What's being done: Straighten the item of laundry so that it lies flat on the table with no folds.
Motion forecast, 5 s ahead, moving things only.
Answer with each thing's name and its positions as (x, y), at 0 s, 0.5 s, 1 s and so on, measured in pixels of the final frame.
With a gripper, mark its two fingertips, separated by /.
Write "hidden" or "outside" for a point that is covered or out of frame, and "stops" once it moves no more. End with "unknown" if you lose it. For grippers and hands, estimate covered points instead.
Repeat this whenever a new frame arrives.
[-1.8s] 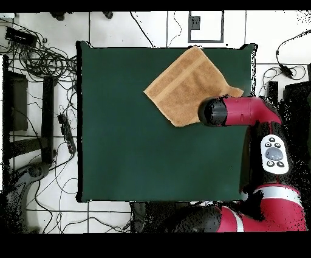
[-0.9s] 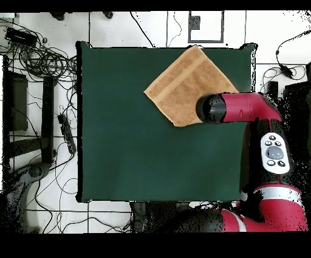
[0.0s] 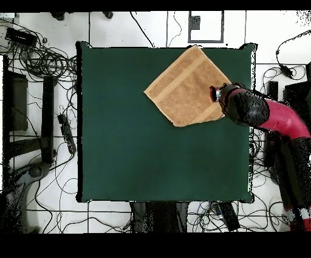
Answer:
gripper: (214, 86)/(224, 85) (196, 88)/(205, 86) (176, 106)/(184, 103) (175, 121)/(183, 116) (183, 125)/(191, 120) (185, 127)/(192, 122) (185, 127)/(192, 122) (190, 124)/(190, 123) (190, 123)/(190, 123) (191, 125)/(191, 125) (204, 143)/(204, 143)

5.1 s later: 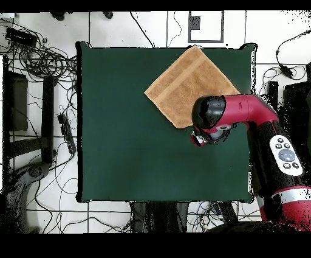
gripper: (207, 147)/(207, 147) (212, 128)/(212, 128) (211, 117)/(211, 117) (192, 109)/(192, 109) (166, 100)/(166, 100) (169, 102)/(169, 102) (183, 108)/(183, 108) (177, 105)/(177, 105) (175, 106)/(175, 106) (185, 115)/(191, 111) (183, 112)/(189, 109)

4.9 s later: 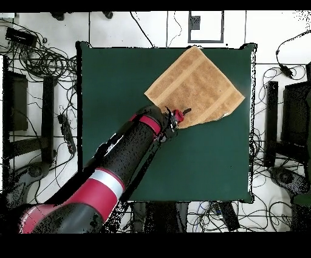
gripper: (185, 115)/(191, 111) (178, 110)/(184, 106) (170, 108)/(178, 105) (168, 113)/(175, 110) (163, 118)/(170, 115) (160, 120)/(167, 117) (161, 120)/(168, 117) (161, 120)/(168, 117) (161, 120)/(167, 116) (162, 119)/(168, 115) (166, 117)/(171, 113)

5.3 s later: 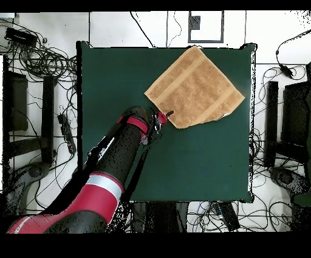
gripper: (168, 117)/(173, 113) (171, 117)/(177, 113) (172, 116)/(178, 112) (173, 116)/(178, 112) (175, 116)/(181, 112) (177, 116)/(182, 112) (180, 116)/(186, 112) (183, 116)/(189, 113) (183, 116)/(190, 113) (183, 116)/(190, 113) (186, 116)/(187, 115)

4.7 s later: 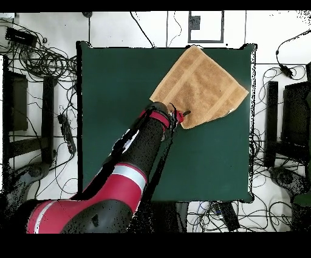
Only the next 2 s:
gripper: (183, 116)/(190, 113) (187, 117)/(187, 117) (188, 118)/(188, 118) (189, 119)/(189, 119) (189, 121)/(189, 121)

